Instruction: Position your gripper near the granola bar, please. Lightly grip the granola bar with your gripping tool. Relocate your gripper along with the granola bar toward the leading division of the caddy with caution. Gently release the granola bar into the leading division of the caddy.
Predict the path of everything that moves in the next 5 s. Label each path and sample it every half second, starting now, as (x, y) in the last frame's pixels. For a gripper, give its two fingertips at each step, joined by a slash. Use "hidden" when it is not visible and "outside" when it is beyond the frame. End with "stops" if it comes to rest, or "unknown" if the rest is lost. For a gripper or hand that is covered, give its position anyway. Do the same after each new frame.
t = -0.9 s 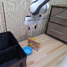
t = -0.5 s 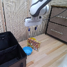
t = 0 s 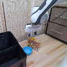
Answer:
granola bar box: (34, 44) (34, 44) (34, 45) (34, 45) (34, 45) (33, 44) (34, 38) (35, 33) (37, 28) (35, 28) (34, 27)
gripper: (35, 34)/(30, 35) (36, 37)/(32, 38) (36, 41)/(31, 42) (36, 42)/(31, 44) (35, 42)/(32, 43) (34, 42)/(32, 43) (35, 36)/(33, 36) (35, 31)/(34, 31) (37, 26)/(35, 26) (37, 25)/(35, 25) (35, 25)/(33, 25)

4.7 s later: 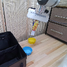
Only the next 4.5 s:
granola bar box: (35, 28) (33, 27) (31, 27) (27, 28) (23, 30) (19, 31) (15, 32) (12, 37) (8, 44) (7, 50)
gripper: (36, 26)/(34, 25) (35, 25)/(33, 24) (33, 25)/(31, 25) (29, 29)/(27, 28) (25, 29)/(23, 29) (22, 27)/(20, 26) (19, 29)/(17, 28) (15, 33)/(13, 32) (12, 40)/(11, 39) (11, 48)/(10, 47)

